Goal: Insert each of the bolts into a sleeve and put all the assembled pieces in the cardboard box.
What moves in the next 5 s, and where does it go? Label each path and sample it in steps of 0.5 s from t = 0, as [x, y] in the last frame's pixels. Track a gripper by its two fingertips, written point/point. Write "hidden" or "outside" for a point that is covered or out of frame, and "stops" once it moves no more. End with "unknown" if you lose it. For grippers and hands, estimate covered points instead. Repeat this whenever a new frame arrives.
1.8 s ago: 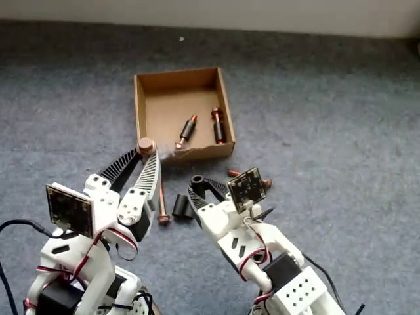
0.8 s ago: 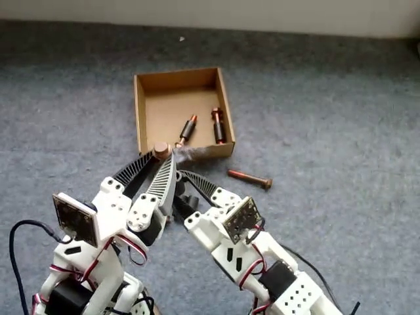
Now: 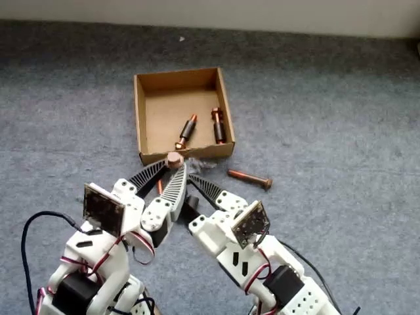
copper bolt: [175, 170] [188, 164] [200, 157] [213, 151] [206, 116] [207, 117] [201, 124] stops
black sleeve: [180, 184] [191, 172] [202, 161] [213, 149] [205, 114] [207, 118] [203, 134] stops
left gripper: [167, 159]/[184, 163] [147, 168]/[162, 170] [126, 177]/[139, 177] [105, 186]/[117, 184] stops
right gripper: [173, 187]/[189, 175] [183, 174]/[200, 164] [193, 162]/[211, 153] [202, 149]/[222, 142] [196, 115]/[214, 109] [199, 117]/[217, 112] [198, 132]/[218, 125] [191, 183]/[211, 176] [184, 204]/[204, 199] [181, 206]/[197, 204] [197, 186]/[211, 185]

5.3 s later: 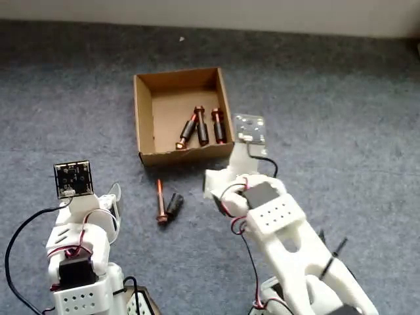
black sleeve: hidden [282, 143] [335, 138] [350, 142] [356, 145] [358, 146] [359, 145] [358, 145] [353, 143] [325, 135] [250, 150]
left gripper: [105, 186]/[117, 182] [118, 176]/[135, 176] [170, 170]/[192, 182] [214, 169]/[229, 191] [241, 169]/[244, 195] [252, 169]/[255, 190] [256, 173]/[258, 189] [256, 175]/[257, 187] [249, 166]/[254, 178] [231, 145]/[245, 154] [161, 141]/[174, 142]
right gripper: [209, 172]/[223, 170] [272, 142]/[284, 148] [324, 133]/[334, 144] [340, 136]/[348, 149] [347, 138]/[354, 152] [349, 139]/[356, 152] [350, 138]/[357, 152] [350, 138]/[356, 152] [344, 137]/[351, 150] [314, 131]/[326, 142] [241, 153]/[256, 154]

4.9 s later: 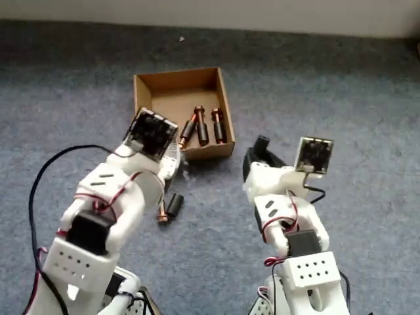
copper bolt: [201, 124] [201, 124] [201, 124] [201, 124] [201, 124] [201, 124] [201, 124] [201, 124] [201, 124] [191, 126] [177, 128]
black sleeve: [203, 134] [203, 134] [203, 134] [203, 134] [203, 134] [203, 134] [203, 134] [203, 134] [203, 134] [192, 135] [179, 138]
copper bolt: hidden [153, 154] [152, 151] [158, 150] [158, 150] [171, 161] [190, 161] [205, 152] [216, 132] [208, 130] [195, 133]
black sleeve: [261, 146] [209, 167] [182, 188] [175, 186] [175, 185] hidden hidden [205, 150] [216, 130] [207, 128] [194, 131]
copper bolt with black sleeve: [187, 132] [187, 132] [187, 132] [187, 132] [187, 132] [187, 132] [187, 132] [187, 132] [187, 132] [177, 132] [165, 133]
left gripper: [165, 139]/[178, 140] [145, 148]/[160, 150] [144, 144]/[159, 144] [150, 144]/[166, 143] [150, 144]/[166, 143] [161, 152]/[186, 155] [105, 157]/[132, 152] [75, 167]/[100, 159] [86, 185]/[100, 181] [88, 189]/[100, 186] [88, 189]/[100, 186]
right gripper: [251, 148]/[266, 150] [201, 175]/[216, 169] [175, 196]/[188, 185] [167, 194]/[182, 182] [166, 192]/[179, 176] [171, 185]/[189, 167] [183, 171]/[202, 159] [195, 155]/[214, 147] [206, 137]/[224, 130] [205, 135]/[224, 128] [201, 137]/[221, 129]

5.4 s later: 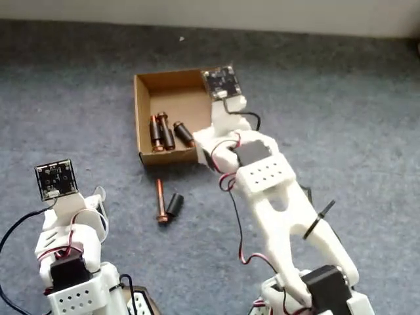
copper bolt: [161, 203] [161, 203] [160, 203] [159, 203] [159, 203] [159, 203] [159, 203] [159, 203] [159, 203] [159, 203] [179, 194]
black sleeve: [175, 205] hidden hidden [184, 209] hidden hidden hidden [250, 171] [258, 166] [262, 165] [275, 164]
left gripper: [88, 189]/[100, 186] [88, 189]/[100, 186] [88, 189]/[100, 186] [88, 190]/[101, 187] [89, 190]/[101, 188] [90, 191]/[102, 189] [90, 191]/[102, 189] [102, 183]/[116, 182] [118, 175]/[137, 179] [129, 180]/[135, 201] [160, 176]/[170, 198]
right gripper: [198, 138]/[219, 131] [183, 168]/[203, 162] [168, 197]/[188, 194] [175, 206]/[193, 203] [181, 207]/[198, 202] [187, 206]/[201, 200] [191, 198]/[205, 191] [224, 178]/[239, 178] [250, 163]/[264, 170] [254, 161]/[267, 169] [267, 160]/[279, 168]

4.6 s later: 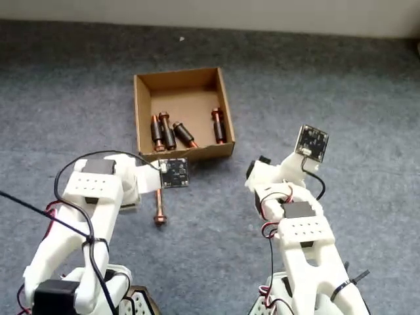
copper bolt: [159, 203] [184, 192] [194, 184] [194, 184] hidden hidden hidden hidden hidden [173, 146] [179, 152]
black sleeve: [262, 165] [278, 163] [290, 164] [295, 164] [301, 165] [301, 165] [299, 158] [252, 165] [218, 175] [192, 187] [183, 191]
left gripper: [131, 182]/[134, 207] [167, 175]/[178, 196] [177, 160]/[191, 179] [194, 167]/[195, 192] [203, 179]/[202, 203] [203, 184]/[201, 199] [191, 180]/[198, 192] [181, 162]/[192, 168] [173, 148]/[189, 151] [166, 137]/[187, 138] [169, 137]/[193, 139]
right gripper: [254, 161]/[268, 169] [270, 159]/[282, 168] [283, 158]/[294, 169] [288, 159]/[299, 169] [293, 159]/[304, 171] [293, 159]/[304, 171] [291, 153]/[302, 163] [243, 162]/[259, 163] [209, 176]/[225, 168] [183, 193]/[197, 176] [175, 199]/[188, 180]

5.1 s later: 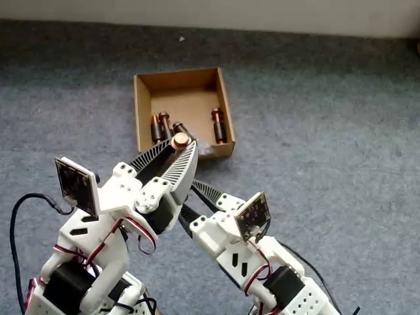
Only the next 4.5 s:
copper bolt: [181, 154] [186, 159] [189, 165] [201, 168] [212, 169] [217, 162] [211, 143] [201, 120] [204, 125] [197, 127]
black sleeve: [183, 191] hidden [188, 179] [200, 175] [211, 170] [216, 162] [210, 142] [201, 119] [206, 128] [199, 131]
left gripper: [171, 139]/[196, 141] [177, 146]/[201, 151] [180, 156]/[209, 167] [148, 144]/[164, 150] [122, 141]/[128, 141] [124, 170]/[131, 170] stops
right gripper: [176, 199]/[188, 180] [181, 191]/[196, 173] [184, 187]/[200, 173] [192, 177]/[211, 167] [201, 168]/[221, 162] [206, 161]/[225, 157] [200, 141]/[219, 137] [191, 117]/[210, 114] [198, 122]/[206, 120] [220, 173]/[227, 173]

